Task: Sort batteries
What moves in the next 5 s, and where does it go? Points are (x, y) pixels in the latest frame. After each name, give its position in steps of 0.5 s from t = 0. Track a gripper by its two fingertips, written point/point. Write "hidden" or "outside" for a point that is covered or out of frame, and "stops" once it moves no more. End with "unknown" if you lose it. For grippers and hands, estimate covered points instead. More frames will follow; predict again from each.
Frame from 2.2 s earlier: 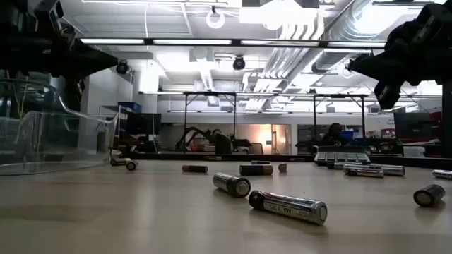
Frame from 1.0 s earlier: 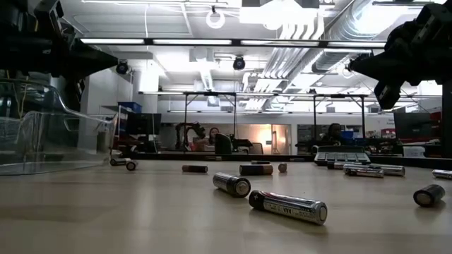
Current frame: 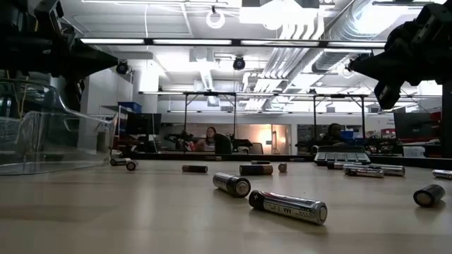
silver and black battery: (343, 166) (343, 166) (343, 166) (343, 166) (343, 166) (345, 125) (347, 65) hidden hidden hidden hidden
robot's right gripper: (353, 69)/(353, 69) (346, 64)/(346, 64) outside (352, 121)/(355, 123) (328, 166)/(337, 166) (352, 153)/(353, 153) (399, 13)/(398, 17) outside outside outside outside

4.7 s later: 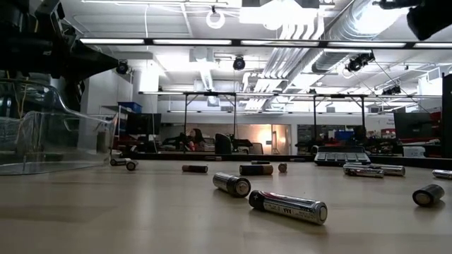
clear plastic bin: hidden hidden (388, 32) (278, 88) (238, 122) (243, 131) (264, 134) (302, 135) (305, 134) (295, 134) (295, 134)
silver and black battery: hidden hidden (399, 65) (285, 123) (242, 152) (268, 159) (305, 162) (325, 163) (315, 162) stops
black and copper AA battery: (256, 170) (256, 170) (256, 170) (256, 170) (256, 170) (256, 170) (268, 171) (330, 178) (398, 187) (412, 188) (411, 188)
small black and copper battery: (282, 168) (282, 168) (282, 168) (282, 168) (282, 168) (283, 168) (304, 170) (365, 173) (387, 172) (395, 174) (395, 174)
black and copper AA battery: (261, 163) (261, 163) (261, 163) (261, 163) (261, 163) (275, 165) (308, 168) (361, 169) (377, 169) stops
silver AA battery: (386, 170) (386, 170) (386, 170) (386, 170) (386, 170) (386, 170) (386, 170) (390, 170) (407, 170) (418, 171) (419, 171)
silver AAA battery: (364, 173) (364, 173) (364, 173) (364, 173) (364, 173) (364, 173) (369, 173) (393, 174) (411, 174) stops
silver and black battery: (359, 169) (359, 169) (359, 169) (359, 169) (359, 169) (359, 169) (362, 168) (380, 168) (404, 168) (419, 168) (429, 168)
robot's right gripper: outside outside (412, 36)/(412, 36) (288, 86)/(288, 86) (268, 123)/(268, 123) (286, 139)/(286, 139) (288, 141)/(288, 141) (277, 138)/(277, 138) (261, 132)/(261, 132) (253, 112)/(254, 112) (327, 77)/(327, 86)

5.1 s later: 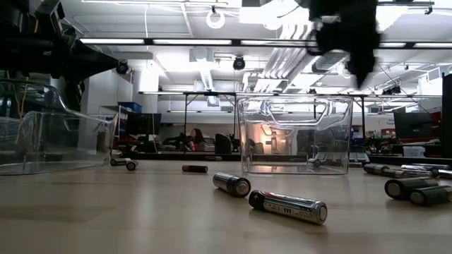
silver AA battery: (420, 171) (420, 171) (418, 171) (405, 135) (344, 154) (306, 164) stops
silver AAA battery: (413, 174) (413, 174) (413, 174) (413, 174) (413, 174) (413, 174) (413, 174) (413, 174) (413, 174) (362, 117) (321, 86)
silver and black battery: (432, 168) (436, 168) (438, 168) stops
robot's right gripper: (361, 84)/(363, 92) (406, 146)/(421, 149) (413, 176)/(429, 176) (394, 137)/(396, 137) (306, 106)/(310, 109) (379, 73)/(389, 84) (421, 161)/(433, 165) (416, 171)/(426, 173) (428, 187)/(432, 186) (402, 113)/(402, 113) (316, 84)/(320, 90)

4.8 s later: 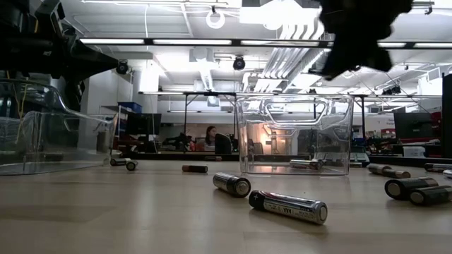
silver AAA battery: (323, 73) (319, 105) (315, 137) (311, 169) stops
silver and black battery: (441, 168) (441, 168) (441, 168) (441, 168) (441, 168) (441, 168) (439, 168) (438, 168) (375, 125) (321, 99) (287, 123)
silver AAA battery: (451, 174) hidden hidden hidden (318, 71) (312, 148) (311, 167) stops
robot's right gripper: (324, 77)/(324, 78) (353, 85)/(360, 94) outside outside (337, 82)/(338, 82) (338, 95)/(348, 99) (422, 161)/(439, 157) (441, 178)/outside (381, 160)/(383, 160) (289, 71)/(290, 72) (311, 105)/(321, 109)

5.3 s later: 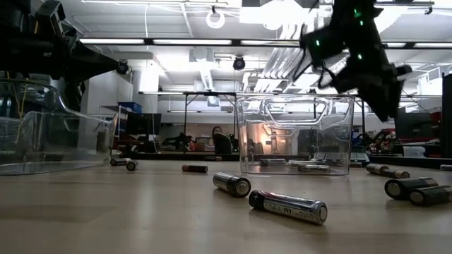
clear plastic bin: (295, 134) (298, 135) (319, 126) (320, 125) (292, 135) (292, 135) (290, 136) (285, 136) (280, 136) stops
silver and black battery: (315, 163) (321, 163) (325, 163) (308, 163) (268, 163) (256, 163) (253, 163) (248, 163) (243, 162) stops
black and copper AA battery: (377, 169) (377, 169) (378, 169) (386, 170) (396, 171) stops
silver AA battery: (303, 164) (299, 165) (312, 164) (308, 164) (274, 164) (260, 165) (258, 165) (253, 165) (248, 165) stops
silver AAA battery: (314, 169) (314, 169) (331, 166) (334, 166) (295, 166) (267, 167) (266, 167) stops
silver and black battery: (273, 162) (270, 162) (293, 159) (290, 161) (259, 161) (253, 162) (251, 162) (245, 162) (240, 162) stops
silver AAA battery: (311, 167) (311, 167) (326, 165) (318, 166) (278, 166) (266, 166) (265, 166) (262, 166) stops
robot's right gripper: (388, 122)/(396, 119) (447, 152)/(447, 152) (446, 161)/(446, 161) (395, 147)/(395, 147) (419, 134)/(419, 134) (443, 157)/(443, 157) outside (425, 167)/(425, 167) (387, 115)/(387, 115) outside outside

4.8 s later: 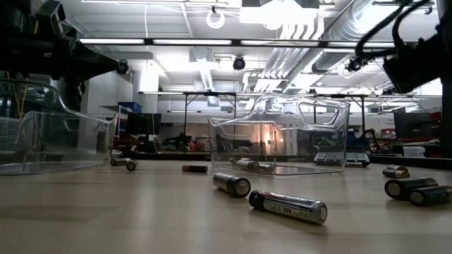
silver and black AA battery: (232, 185) (232, 185) (232, 185) (232, 185) (232, 185) (232, 185) (235, 185) (243, 185) (252, 186) (254, 113) (254, 58)
robot's left gripper: (119, 66)/(119, 66) (119, 66)/(119, 66) (119, 66)/(119, 66) (119, 66)/(119, 66) (119, 66)/(119, 66) (120, 63)/(120, 63) (120, 50)/(120, 50) (119, 51)/(119, 51) (119, 51)/(119, 51) (119, 50)/(119, 50) (118, 36)/(118, 36)
robot's right gripper: outside outside outside outside (284, 64)/(285, 65) (268, 45)/(275, 61) (209, 1)/(235, 44) (191, 168)/(235, 172) (222, 196)/(251, 193) (233, 110)/(236, 110) (243, 77)/(248, 77)

